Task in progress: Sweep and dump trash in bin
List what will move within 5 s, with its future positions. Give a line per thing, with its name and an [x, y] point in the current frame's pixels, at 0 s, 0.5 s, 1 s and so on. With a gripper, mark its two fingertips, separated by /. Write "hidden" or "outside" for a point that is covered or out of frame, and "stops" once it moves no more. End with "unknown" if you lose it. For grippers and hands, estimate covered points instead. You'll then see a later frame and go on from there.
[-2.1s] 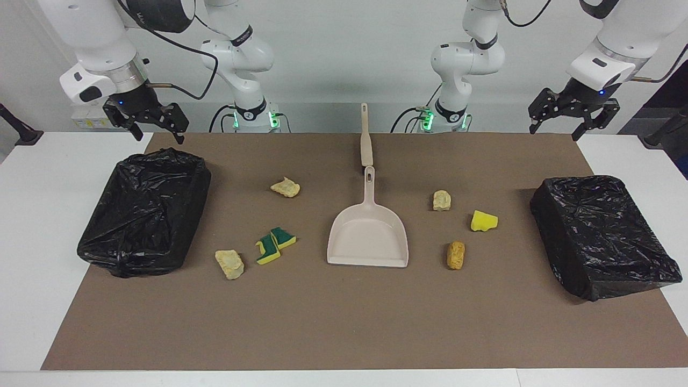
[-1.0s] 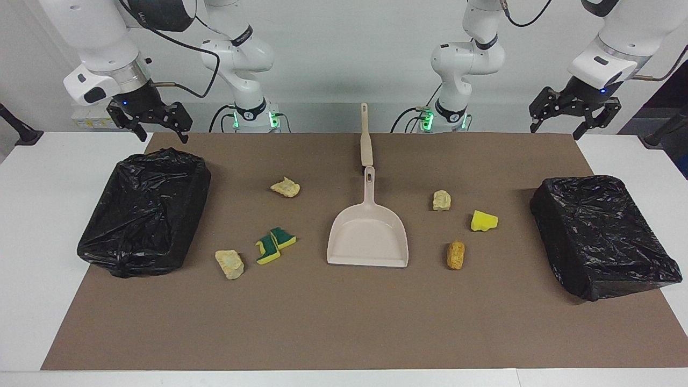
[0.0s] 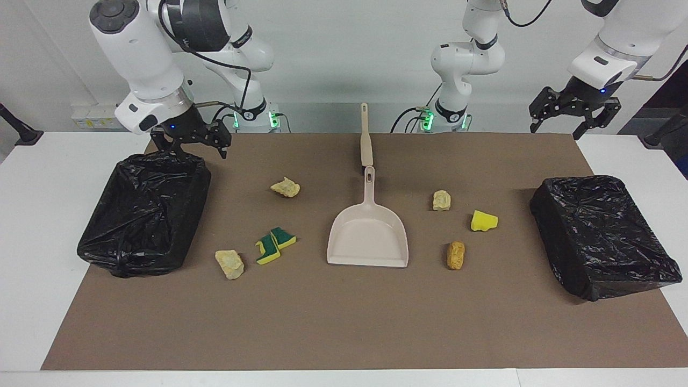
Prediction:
beige dustpan: [368, 230] [368, 230] [368, 230] [368, 230] [368, 230] [367, 231] [361, 236] [344, 238] [322, 233] [319, 218] [324, 213]
robot's left gripper: [535, 130]/[575, 136] [535, 130]/[575, 136] [532, 130]/[572, 136] [505, 124]/[543, 133] [429, 100]/[461, 109] [384, 101]/[411, 108] [358, 116]/[382, 120] [356, 121]/[380, 125] [356, 121]/[378, 125] [360, 123]/[372, 125] [365, 129]/[372, 130]
robot's right gripper: [186, 159]/[223, 156] [246, 180]/[280, 179] [313, 190]/[346, 191] [349, 189]/[379, 192] [354, 194]/[383, 196] [359, 196]/[376, 197] [360, 201]/[370, 202] [323, 205]/[334, 203] [286, 209]/[293, 202] [280, 211]/[283, 202] [285, 211]/[287, 202]

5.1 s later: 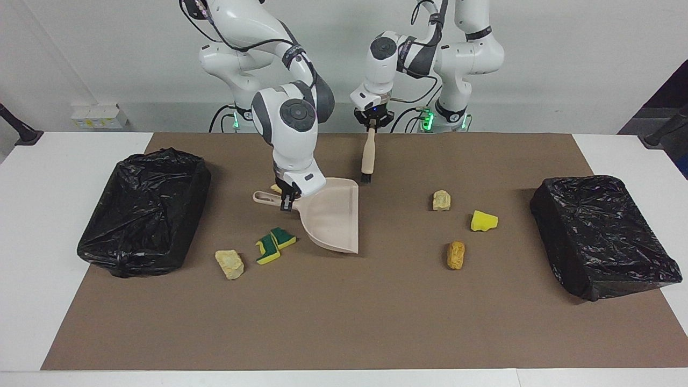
beige dustpan: [325, 213] [338, 210] [346, 211] [352, 212] stops
beige hand brush: [369, 152] [418, 172] [473, 203] [522, 233] [504, 220] [474, 210] [462, 199] [468, 189] [448, 200] [410, 203] [384, 197]
yellow sponge piece: [484, 221] [484, 221] [484, 221] [484, 221] [481, 220] [453, 217] [436, 218] [436, 218] [429, 222] [396, 228] [357, 226]
small pale bread chunk: [442, 200] [442, 200] [442, 200] [442, 200] [442, 200] [440, 200] [435, 199] [435, 199] [423, 200] [388, 203] [362, 202]
robot's left gripper: [367, 131]/[374, 132] [413, 147]/[421, 148] [476, 179]/[484, 179] [512, 202]/[521, 203] [498, 190]/[506, 191] [460, 180]/[468, 180] [447, 168]/[455, 167] [448, 163]/[455, 160] [425, 179]/[431, 177] [391, 179]/[398, 178] [369, 174]/[376, 173]
robot's right gripper: [287, 211]/[288, 202] [302, 208]/[303, 199] [309, 210]/[310, 201] [317, 210]/[317, 202] stops

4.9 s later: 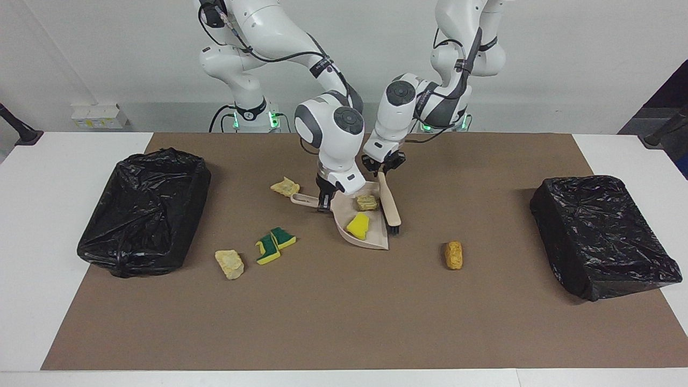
beige dustpan: [356, 214] [356, 214] [356, 214] [356, 214] [356, 214] [356, 214] [356, 214] [354, 215] [339, 216] [313, 216] [240, 217]
beige hand brush: [388, 199] [398, 203] [446, 223] [485, 242] [470, 240] [430, 223] [397, 202] [400, 189] [405, 171] [384, 152] [374, 147]
yellow sponge piece: [358, 226] [357, 226] [357, 226] [357, 226] [357, 226] [355, 225] [350, 223] [346, 222] [330, 224] [304, 226] [229, 227]
small pale bread chunk: [367, 202] [358, 202] [359, 202] [359, 202] [359, 202] [359, 202] [357, 200] [356, 201] [342, 201] [318, 200] [249, 199]
golden brown bread roll: [454, 255] [454, 255] [454, 255] [454, 255] [442, 249] [414, 236] [379, 221] [362, 216] [348, 217] [323, 217] [250, 218]
robot's left gripper: [374, 176]/[381, 175] [379, 170]/[387, 169] [437, 193]/[445, 194] [492, 212]/[501, 214] [480, 212]/[488, 215] [427, 192]/[435, 194] [380, 168]/[388, 169] [400, 161]/[409, 161] [408, 142]/[417, 142] [382, 125]/[389, 126] [370, 125]/[376, 125]
robot's right gripper: [321, 211]/[322, 203] [321, 211]/[322, 203] [321, 211]/[322, 203] [321, 211]/[322, 203] [321, 211]/[322, 203] [321, 211]/[322, 203] [321, 211]/[322, 203] [320, 211]/[321, 203] [313, 216]/[315, 207] [271, 214]/[274, 205] [197, 215]/[200, 205]

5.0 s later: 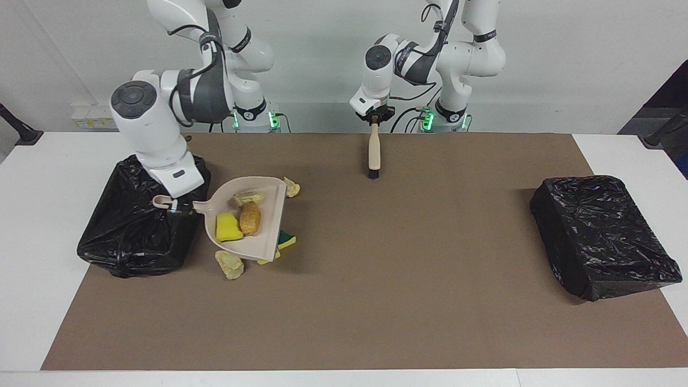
beige dustpan: [239, 217] [165, 212] [108, 196] [88, 180] [100, 171] [155, 190] [235, 204] [289, 218] [336, 227] [364, 234] [376, 240]
yellow sponge piece: [228, 227] [152, 221] [97, 206] [107, 203] [133, 193] hidden [133, 193] stops
small pale bread chunk: [248, 199] [178, 194] [125, 181] [166, 205] [171, 209] hidden [171, 209] stops
golden brown bread roll: [249, 218] [175, 215] [123, 204] [151, 225] [161, 229] hidden [161, 229] stops
robot's left gripper: [370, 125]/[376, 125] [364, 123]/[371, 123] [363, 123]/[371, 123] [362, 129]/[386, 131] [422, 139]/[451, 143] [477, 136]/[512, 141] [506, 133]/[543, 138] [508, 137]/[547, 142] stops
robot's right gripper: [196, 215]/[200, 205] [116, 205]/[122, 195] [54, 185]/[60, 175] [30, 166]/[35, 155] [47, 157]/[53, 146] [106, 166]/[115, 157] [200, 169]/[211, 163] [267, 179]/[278, 175] [325, 188]/[335, 187] [370, 203]/[379, 203] [364, 205]/[384, 206]

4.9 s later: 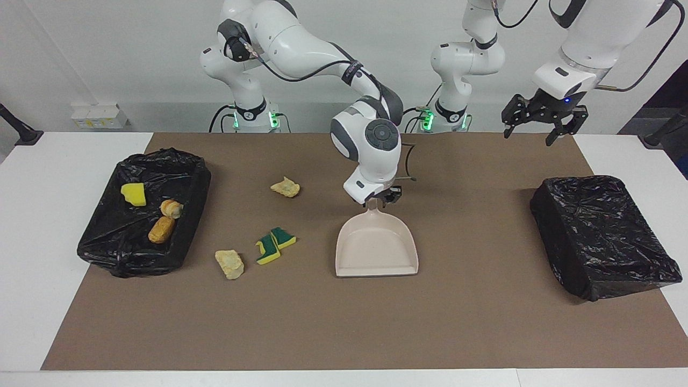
beige dustpan: [376, 240] [376, 240] [376, 240] [376, 240] [376, 240] [375, 240] [375, 241] [383, 233] [381, 221] [373, 213] [368, 209]
beige hand brush: hidden hidden [372, 144] [372, 144] [372, 144] [372, 144] [371, 144] [350, 151] [307, 171] [251, 207] [212, 239]
robot's left gripper: [509, 136]/[547, 142] [473, 145]/[510, 152] [405, 173]/[437, 177] [368, 186]/[396, 189] [363, 190]/[391, 194] [364, 199]/[385, 203] [375, 206]/[385, 208] [406, 196]/[414, 201] [410, 191]/[417, 197] [403, 186]/[409, 193] [398, 182]/[403, 189]
robot's right gripper: [366, 205]/[382, 206] [352, 179]/[382, 181] [346, 149]/[373, 148] [340, 131]/[366, 130] [351, 117]/[375, 116] [357, 122]/[377, 122] [365, 123]/[372, 123] [355, 126]/[362, 126] [307, 139]/[315, 140] [246, 176]/[254, 176] [201, 210]/[210, 210]

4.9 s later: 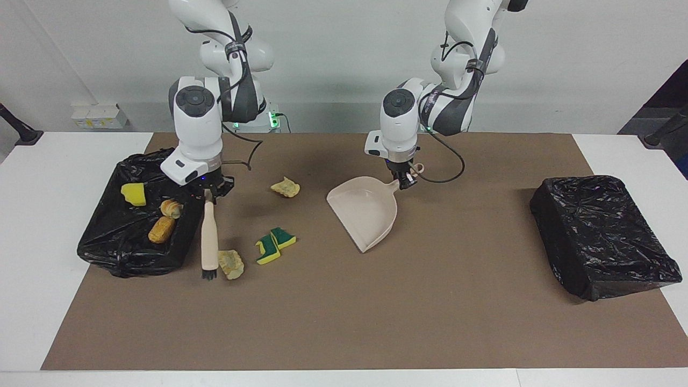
beige hand brush: [209, 236] [222, 246] [267, 237] [313, 221] [327, 209] [322, 201] [264, 204] [259, 187] [262, 177] [283, 182] [316, 191]
large pale bread chunk: [229, 263] [238, 262] [280, 249] [327, 231] [343, 226] [348, 225] stops
flat pale bread chunk: [285, 188] [285, 188] [285, 188] [285, 188] [285, 188] [285, 188] [285, 188] [285, 188] [286, 188] [297, 190] [329, 196]
green and yellow sponge piece: [268, 249] [268, 249] [296, 237] [332, 216] [351, 209] [363, 206] [365, 205] [365, 203] [366, 201] [367, 199] [372, 200]
green and yellow sponge piece: [283, 238] [283, 238] [304, 224] [329, 202] [344, 195] [354, 192] [356, 192] [359, 190] [361, 187] [363, 185] [367, 186]
robot's left gripper: [397, 182]/[403, 189] [399, 183]/[405, 190] [400, 183]/[406, 189] [401, 182]/[406, 189] [401, 182]/[406, 189] [403, 183]/[408, 190] [405, 184]/[410, 191] [407, 184]/[411, 192] stops
robot's right gripper: [206, 201]/[216, 201] [210, 218]/[218, 217] [256, 209]/[264, 208] [302, 193]/[309, 192] [334, 182]/[341, 179] [310, 171]/[317, 168] [257, 174]/[265, 174] [250, 156]/[257, 156] [266, 146]/[273, 146] [286, 157]/[293, 158] [317, 165]/[324, 166]

